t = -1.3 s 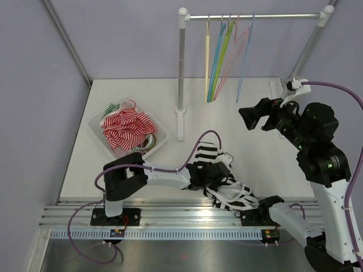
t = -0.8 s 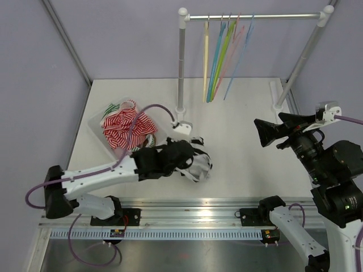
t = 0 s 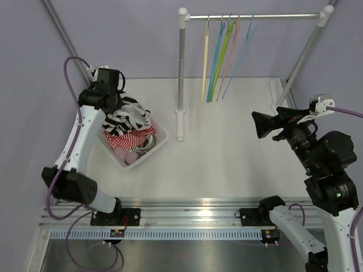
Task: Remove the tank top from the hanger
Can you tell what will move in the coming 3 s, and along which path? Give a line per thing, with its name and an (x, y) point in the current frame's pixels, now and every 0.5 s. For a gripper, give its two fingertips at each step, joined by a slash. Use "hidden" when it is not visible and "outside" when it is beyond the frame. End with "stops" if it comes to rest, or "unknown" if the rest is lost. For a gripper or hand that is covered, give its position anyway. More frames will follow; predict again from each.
robot's left gripper: (114, 106)/(115, 106) (122, 123)/(123, 123) (110, 120)/(123, 117) (94, 110)/(115, 101) (84, 133)/(108, 127) (90, 146)/(114, 142) (93, 148)/(116, 144)
robot's right gripper: (254, 111)/(277, 107) (249, 114)/(271, 108) (249, 118)/(271, 112) (252, 121)/(275, 119) (257, 131)/(281, 132) (264, 141)/(288, 143) (262, 139)/(286, 141)

